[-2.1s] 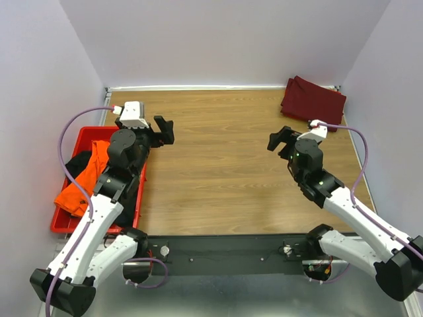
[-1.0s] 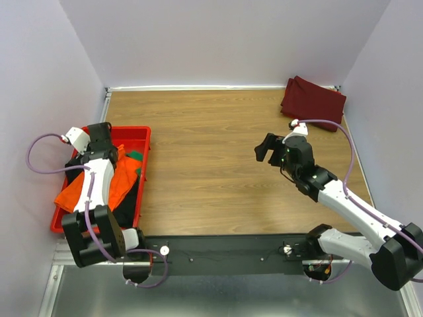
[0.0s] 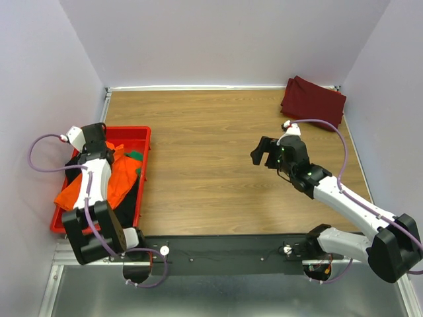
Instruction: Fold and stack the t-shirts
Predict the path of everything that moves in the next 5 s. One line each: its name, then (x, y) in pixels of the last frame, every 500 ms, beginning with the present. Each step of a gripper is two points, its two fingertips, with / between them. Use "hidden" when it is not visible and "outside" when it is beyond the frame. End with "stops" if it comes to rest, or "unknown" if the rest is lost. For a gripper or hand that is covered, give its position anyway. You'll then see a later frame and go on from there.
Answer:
orange t-shirt: (98, 180) (119, 164) (174, 144) (222, 138) (243, 141) (243, 141) (244, 141) (242, 141) (229, 143) (226, 149) (231, 140)
robot's left gripper: (103, 159)/(103, 159) (111, 118)/(111, 118) (182, 96)/(182, 96) (247, 92)/(248, 92) (203, 120)/(211, 117) (204, 160)/(211, 159) (204, 166)/(212, 165) (211, 160)/(211, 160) (183, 120)/(183, 120) (165, 117)/(165, 117) (153, 104)/(153, 104)
robot's right gripper: (252, 153)/(272, 155) (250, 147)/(270, 148) (253, 137)/(273, 138) (258, 143)/(277, 146) (254, 166)/(271, 171) (250, 170)/(266, 175) (248, 168)/(262, 171) (258, 167)/(258, 167) (289, 133)/(289, 133) (307, 130)/(307, 130) (326, 118)/(326, 118)

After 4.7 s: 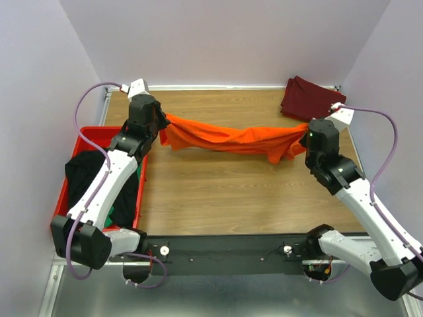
orange t-shirt: (233, 138) (230, 141) (232, 151) (233, 158) (233, 158) (233, 158) (233, 158) (234, 156) (233, 156) (237, 149) (241, 135)
robot's left gripper: (163, 114)/(163, 114) (153, 102)/(153, 102) (168, 126)/(177, 121) (165, 161)/(171, 157) (168, 176)/(175, 171) (166, 178)/(174, 172) (171, 169)/(171, 169) (165, 155)/(165, 155) (166, 155)/(166, 155) (163, 137)/(163, 137) (139, 104)/(139, 104)
robot's right gripper: (312, 128)/(312, 128) (327, 115)/(327, 116) (294, 127)/(310, 134) (291, 151)/(305, 158) (288, 151)/(301, 158) (287, 150)/(300, 158) (286, 153)/(299, 160) (286, 159)/(293, 163) (285, 158)/(289, 160) (296, 126)/(296, 126) (337, 85)/(337, 85)

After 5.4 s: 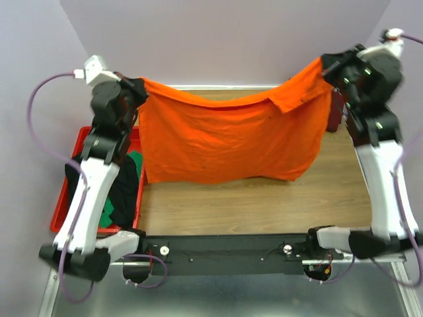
orange t-shirt: (233, 130) (223, 67) (227, 90) (230, 124) (229, 131) (229, 134) (229, 137) stops
robot's left gripper: (140, 79)/(140, 79) (144, 25)/(144, 25) (155, 71)/(155, 71) (163, 147)/(163, 147) (158, 157)/(158, 157) (157, 158)/(157, 158) (156, 162)/(156, 162) (154, 170)/(160, 165) (157, 179)/(162, 174) stops
robot's right gripper: (322, 54)/(322, 54) (298, 12)/(298, 12) (298, 60)/(298, 60) (289, 158)/(289, 158) (290, 168)/(290, 168) (290, 175)/(290, 175) (293, 178)/(293, 178) (292, 177)/(299, 183) stops

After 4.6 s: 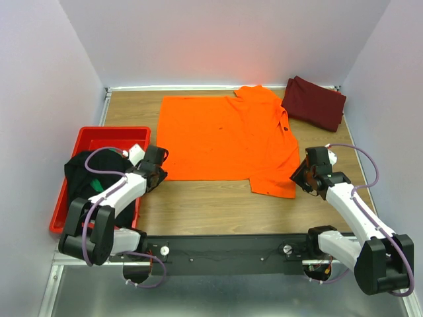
orange t-shirt: (229, 139) (229, 139) (229, 139) (229, 139) (229, 139) (229, 139) (229, 139) (229, 135) (228, 130) (227, 127) (227, 126)
robot's left gripper: (155, 180)/(160, 175) (155, 179)/(160, 174) (157, 176)/(157, 176) (159, 172)/(159, 172) (161, 170)/(161, 170) (160, 170)/(160, 170) (159, 169)/(159, 169) (166, 155)/(166, 155) (161, 150)/(161, 150) (160, 146)/(160, 146) (159, 142)/(159, 142)
robot's right gripper: (292, 177)/(299, 183) (291, 177)/(299, 183) (291, 179)/(298, 185) (287, 189)/(294, 195) (288, 195)/(288, 195) (292, 192)/(292, 192) (293, 187)/(293, 187) (288, 152)/(288, 152) (284, 137)/(284, 137) (283, 122)/(283, 122) (284, 121)/(284, 121)

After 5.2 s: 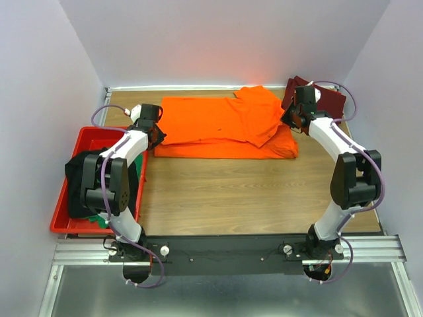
robot's left gripper: (158, 140)/(158, 140) (159, 138)/(159, 138) (159, 139)/(159, 139) (159, 139)/(159, 139) (158, 137)/(158, 137) (158, 134)/(158, 134) (158, 135)/(158, 135) (158, 136)/(159, 135) (154, 136)/(167, 127) (169, 139)/(176, 134) (172, 142)/(179, 138)
robot's right gripper: (284, 119)/(284, 119) (285, 119)/(285, 119) (283, 115)/(283, 115) (282, 116)/(282, 116) (281, 116)/(281, 116) (282, 116)/(282, 116) (284, 116)/(284, 116) (284, 115)/(284, 115) (277, 112)/(285, 117) (272, 125)/(280, 129) (263, 130)/(271, 134)

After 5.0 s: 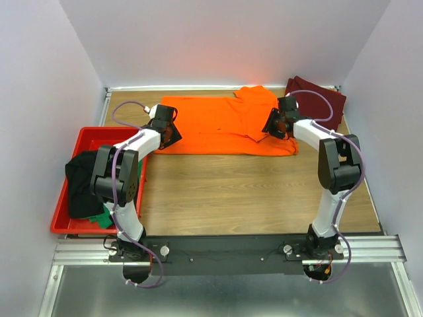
orange t-shirt: (227, 124) (227, 124) (227, 124) (227, 124) (227, 124) (227, 124) (227, 124) (227, 124) (227, 124) (227, 124) (232, 133)
robot's left gripper: (172, 142)/(179, 138) (172, 142)/(179, 138) (172, 142)/(179, 138) (173, 143)/(179, 139) (173, 143)/(179, 139) (173, 143)/(179, 139) (173, 143)/(180, 139) (173, 143)/(180, 139) (173, 138)/(180, 134) (170, 146)/(177, 141) (173, 157)/(180, 151)
robot's right gripper: (263, 130)/(271, 134) (260, 132)/(270, 136) (261, 130)/(263, 131) (257, 121)/(259, 122) (251, 111)/(262, 117) (263, 121)/(266, 122) (250, 124)/(252, 125) (248, 122)/(254, 124) (267, 126)/(275, 129) (266, 139)/(278, 145) (276, 149)/(288, 157)

